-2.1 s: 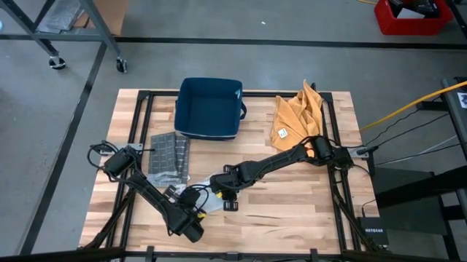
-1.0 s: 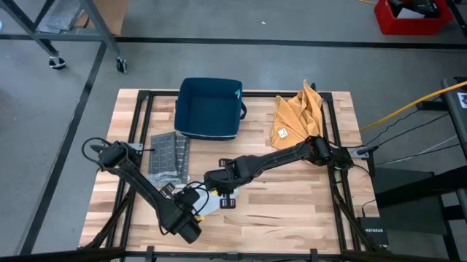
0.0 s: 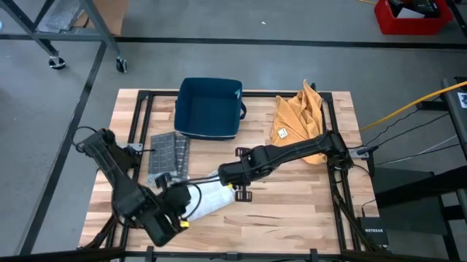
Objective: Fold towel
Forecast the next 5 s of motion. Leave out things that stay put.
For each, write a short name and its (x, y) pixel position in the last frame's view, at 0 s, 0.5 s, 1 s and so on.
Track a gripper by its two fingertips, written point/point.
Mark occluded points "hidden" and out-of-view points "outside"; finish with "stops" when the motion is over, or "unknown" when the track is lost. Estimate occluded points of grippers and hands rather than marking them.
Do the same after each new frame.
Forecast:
robot's left gripper: (182, 200)/(184, 205) (182, 183)/(183, 189) (203, 154)/(204, 160) (208, 145)/(209, 152) (207, 156)/(208, 162) (232, 165)/(232, 171) (236, 158)/(236, 164) (230, 183)/(227, 188) (230, 186)/(228, 192) (197, 158)/(195, 165) (179, 146)/(178, 152)
robot's right gripper: (240, 180)/(240, 179) (234, 173)/(234, 171) (229, 158)/(230, 157) (240, 147)/(241, 146) (242, 155)/(242, 154) (227, 119)/(227, 117) (212, 133)/(212, 132) (229, 166)/(229, 165) (218, 155)/(217, 154) (248, 122)/(248, 121) (298, 122)/(298, 121)

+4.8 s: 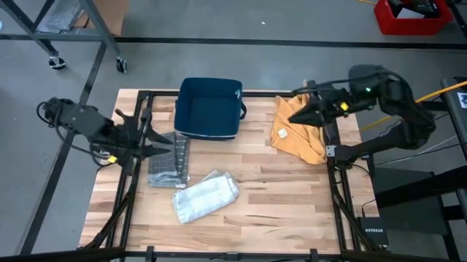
white folded towel: (206, 197) (206, 197) (206, 197) (206, 197) (206, 197) (206, 198) (206, 198) (208, 203) (210, 210) (212, 216) (212, 216)
gray checked towel: (169, 159) (169, 159) (169, 159) (169, 159) (169, 159) (175, 162) (181, 165) (188, 168) (194, 173) (198, 176) (198, 176)
robot's left gripper: (179, 146)/(178, 152) (187, 152)/(187, 158) (202, 165)/(203, 168) (203, 181)/(205, 183) (187, 174)/(190, 175) (168, 157)/(172, 157) (176, 167)/(180, 167) (199, 175)/(203, 176) (202, 184)/(205, 186) (205, 173)/(208, 175) (201, 190)/(203, 191)
robot's right gripper: (287, 121)/(287, 120) (295, 132)/(295, 131) (270, 142)/(270, 141) (247, 164)/(247, 162) (237, 172)/(236, 169) (239, 173)/(238, 170) (239, 173)/(238, 170) (243, 181)/(242, 178) (247, 192)/(247, 189) (247, 192)/(246, 188) (251, 201)/(252, 197)

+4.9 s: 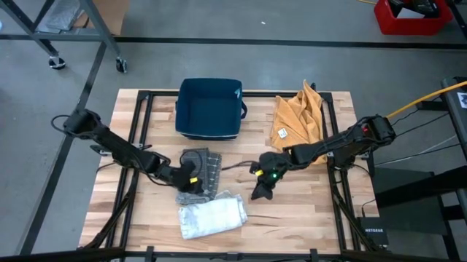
white folded towel: (212, 216) (212, 216) (212, 216) (212, 216) (212, 216) (212, 217) (212, 221) (211, 226) (211, 229) stops
robot's left gripper: (200, 192)/(203, 192) (188, 201)/(190, 202) (176, 215)/(178, 216) (179, 222)/(181, 222) (185, 221)/(187, 221) (186, 221)/(188, 222) (189, 228)/(189, 228) (193, 240)/(193, 240) (186, 237)/(187, 237) (185, 236)/(188, 238) (181, 240)/(182, 241)
robot's right gripper: (251, 198)/(252, 195) (249, 201)/(251, 197) (248, 201)/(250, 198) (242, 209)/(244, 206) (241, 211)/(244, 209) (240, 212)/(242, 210) (232, 219)/(234, 217) (226, 232)/(226, 232) (231, 226)/(232, 224) (232, 230)/(234, 224) (232, 230)/(235, 225)

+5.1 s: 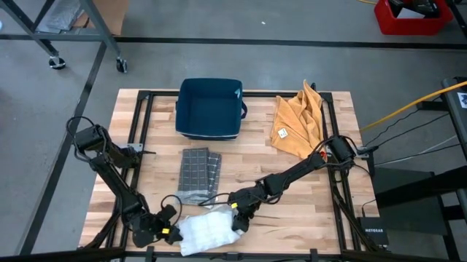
white folded towel: (211, 230) (211, 230) (211, 230) (210, 230) (208, 227) (205, 220) (204, 217) (207, 213) stops
gray checked towel: (198, 176) (198, 176) (198, 176) (198, 176) (198, 176) (195, 173) (190, 170) stops
robot's left gripper: (180, 240)/(182, 241) (180, 231)/(181, 233) (188, 221)/(188, 224) (181, 221)/(181, 224) (186, 220)/(186, 223) (191, 221)/(191, 224) (186, 224)/(186, 227) (177, 214)/(177, 217) (172, 218)/(173, 221) (172, 218)/(172, 221) (164, 216)/(164, 219)
robot's right gripper: (232, 230)/(235, 224) (239, 220)/(242, 214) (243, 243)/(248, 239) (237, 241)/(243, 241) (230, 226)/(236, 226) (224, 204)/(230, 203) (221, 195)/(227, 193) (223, 198)/(229, 194) (225, 209)/(230, 206) (225, 210)/(230, 206) (227, 214)/(232, 211)

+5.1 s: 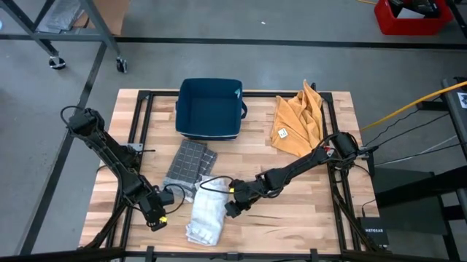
white folded towel: (208, 211) (208, 211) (208, 211) (208, 211) (209, 212) (209, 215) (204, 216) (194, 203) (190, 194) (190, 191) (190, 188)
robot's left gripper: (163, 215)/(164, 218) (166, 212)/(168, 220) (178, 222)/(182, 227) (186, 221)/(191, 226) (197, 223)/(202, 226) (197, 223)/(202, 226) (198, 228)/(198, 228) (188, 208)/(188, 208) (176, 185)/(176, 185) (174, 179)/(174, 179) (181, 199)/(181, 199)
robot's right gripper: (227, 214)/(232, 211) (228, 218)/(233, 214) (224, 207)/(230, 205) (223, 204)/(229, 202) (221, 202)/(227, 200) (214, 209)/(219, 207) (211, 211)/(212, 211) (202, 200)/(202, 200) (192, 176)/(192, 176) (185, 170)/(186, 170) (194, 179)/(194, 179)

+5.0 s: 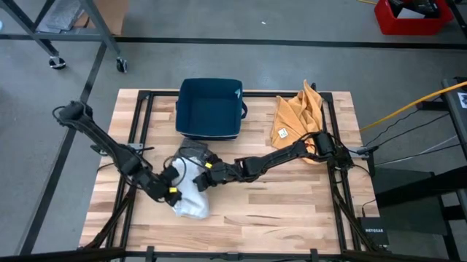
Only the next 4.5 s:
robot's left gripper: (181, 199)/(181, 199) (184, 206)/(185, 207) (181, 206)/(185, 210) (177, 195)/(181, 199) (177, 189)/(180, 193) (179, 170)/(182, 175) (180, 156)/(183, 160) (180, 153)/(183, 158) (181, 154)/(184, 158) (183, 173)/(185, 180)
robot's right gripper: (194, 179)/(194, 179) (196, 180)/(198, 180) (195, 187)/(200, 184) (195, 181)/(200, 179) (199, 186)/(204, 183) (196, 184)/(201, 181) (202, 185)/(207, 180) (209, 179)/(213, 173) (215, 199)/(218, 192) (211, 200)/(216, 194)

